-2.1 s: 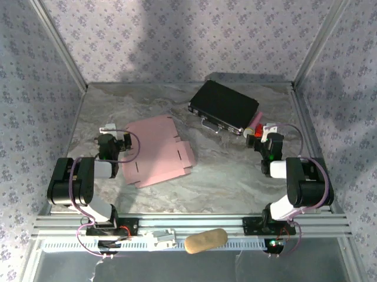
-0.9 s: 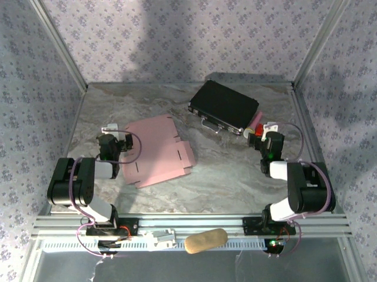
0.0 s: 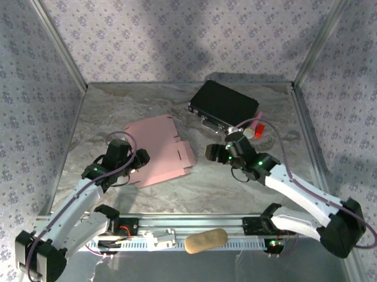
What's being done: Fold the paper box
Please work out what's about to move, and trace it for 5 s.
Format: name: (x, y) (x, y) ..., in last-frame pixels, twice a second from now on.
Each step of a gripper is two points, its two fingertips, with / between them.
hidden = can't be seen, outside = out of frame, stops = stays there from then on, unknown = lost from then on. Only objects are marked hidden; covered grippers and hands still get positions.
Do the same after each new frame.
pink paper box: (157, 150) (157, 150) (152, 149) (153, 147) (173, 149) (187, 159) (187, 159) (187, 159) (189, 158) (189, 156) (186, 149)
robot's left gripper: (133, 163)/(145, 155) (130, 169)/(144, 161) (117, 151)/(127, 142) (122, 156)/(130, 148) (150, 163)/(157, 155) (153, 159)/(160, 152) (158, 170)/(165, 164) (154, 173)/(164, 167) (166, 171)/(174, 167) (163, 172)/(172, 168) (161, 168)/(169, 163)
robot's right gripper: (209, 149)/(224, 151) (186, 172)/(201, 174) (168, 170)/(177, 176) (164, 168)/(170, 174) (184, 168)/(193, 175) (212, 170)/(221, 178) (207, 172)/(216, 180) (206, 172)/(215, 180) (206, 172)/(215, 181) (206, 168)/(213, 176) (205, 160)/(210, 166)

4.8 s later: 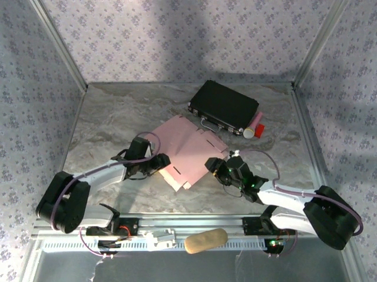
pink paper box: (187, 151) (184, 146) (202, 128) (224, 121) (221, 138) (219, 144) (207, 147) (199, 151) (198, 152) (197, 148) (195, 147)
robot's left gripper: (161, 168)/(169, 163) (162, 167)/(170, 162) (143, 150)/(155, 144) (146, 144)/(157, 142) (168, 151)/(182, 163) (181, 135)/(197, 147) (183, 135)/(183, 135) (171, 137)/(172, 137) (171, 138)/(172, 138) (169, 137)/(171, 138) (159, 119)/(167, 113)
robot's right gripper: (206, 163)/(212, 169) (206, 157)/(208, 159) (203, 130)/(203, 130) (225, 117)/(225, 117) (219, 116)/(219, 116) (216, 116)/(216, 116) (211, 116)/(213, 120) (201, 113)/(204, 120) (193, 115)/(195, 122) (191, 120)/(191, 120) (191, 119)/(191, 119)

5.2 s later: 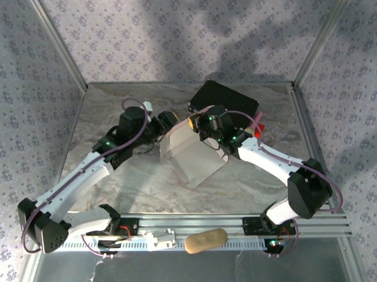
pink paper box: (195, 146) (194, 146) (195, 146) (197, 144) (199, 143) (199, 145) (197, 146) (198, 143) (199, 140) (202, 141) (203, 148)
robot's left gripper: (170, 127)/(177, 118) (172, 132)/(179, 123) (166, 130)/(173, 121) (171, 132)/(179, 124) (175, 132)/(182, 125) (156, 127)/(163, 121) (167, 143)/(167, 142) (170, 136)/(170, 135) (176, 134)/(176, 133) (175, 140)/(177, 136) (149, 145)/(154, 143)
robot's right gripper: (190, 119)/(190, 119) (190, 119)/(190, 119) (191, 120)/(191, 120) (191, 119)/(191, 120) (192, 119)/(192, 119) (198, 118)/(198, 119) (207, 115)/(207, 115) (213, 111)/(213, 111) (214, 109)/(214, 109) (212, 108)/(212, 108) (208, 120)/(208, 120)

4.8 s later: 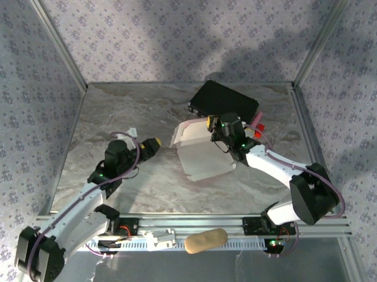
pink paper box: (204, 147) (203, 150) (207, 152) (210, 154) (210, 154) (209, 155) (208, 156) (207, 156) (206, 156) (204, 157) (201, 157)
robot's left gripper: (153, 146)/(159, 141) (160, 141)/(164, 140) (173, 143)/(178, 145) (177, 145)/(182, 148) (177, 146)/(183, 149) (177, 148)/(183, 151) (179, 148)/(182, 150) (180, 145)/(180, 145) (179, 142)/(181, 143) (178, 144)/(178, 144) (174, 145)/(175, 145)
robot's right gripper: (209, 118)/(209, 119) (207, 121)/(207, 121) (203, 123)/(202, 123) (201, 124)/(201, 124) (200, 128)/(200, 128) (199, 132)/(199, 132) (199, 133)/(199, 133) (200, 133)/(200, 133) (200, 132)/(200, 133) (198, 134)/(198, 134) (195, 135)/(195, 135)

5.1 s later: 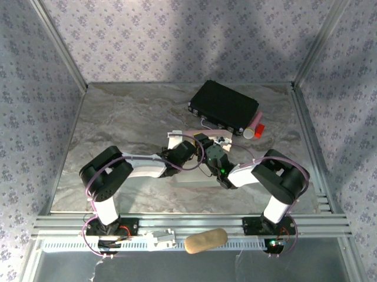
pink paper box: (201, 157) (192, 141) (191, 143) (191, 147) (191, 147) (192, 146) (193, 147) (194, 145) stops
robot's left gripper: (173, 144)/(174, 144) (163, 134)/(163, 134) stops
robot's right gripper: (195, 135)/(195, 138) (229, 120)/(232, 131) (223, 100)/(231, 108) (212, 106)/(220, 112) (208, 113)/(216, 119) (207, 113)/(210, 116) (219, 122)/(227, 129) (216, 146)/(224, 149) (211, 140)/(218, 142) (208, 136)/(212, 137) (202, 138)/(206, 137)

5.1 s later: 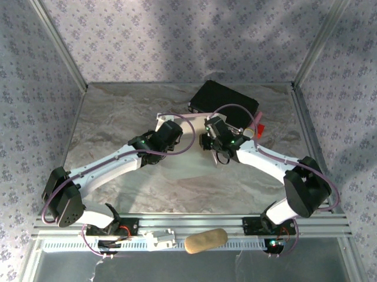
pink paper box: (191, 144) (192, 146) (191, 145) (188, 127) (188, 126) (188, 124) (188, 122) (187, 122) (188, 123) (190, 123) (191, 123)
robot's left gripper: (163, 133)/(164, 133) (164, 133)/(164, 133) (163, 131)/(164, 132) (162, 116)/(162, 116) (172, 112)/(173, 112) (174, 110)/(174, 110) (173, 109)/(173, 109) (173, 109)/(173, 109) (172, 109)/(172, 109) stops
robot's right gripper: (202, 139)/(206, 139) (214, 137)/(221, 137) (217, 151)/(221, 151) (237, 121)/(240, 122) (229, 110)/(232, 109) (225, 112)/(228, 111) (221, 111)/(224, 110) (215, 111)/(218, 109) (212, 111)/(218, 109) (212, 110)/(218, 108) (217, 112)/(217, 112)

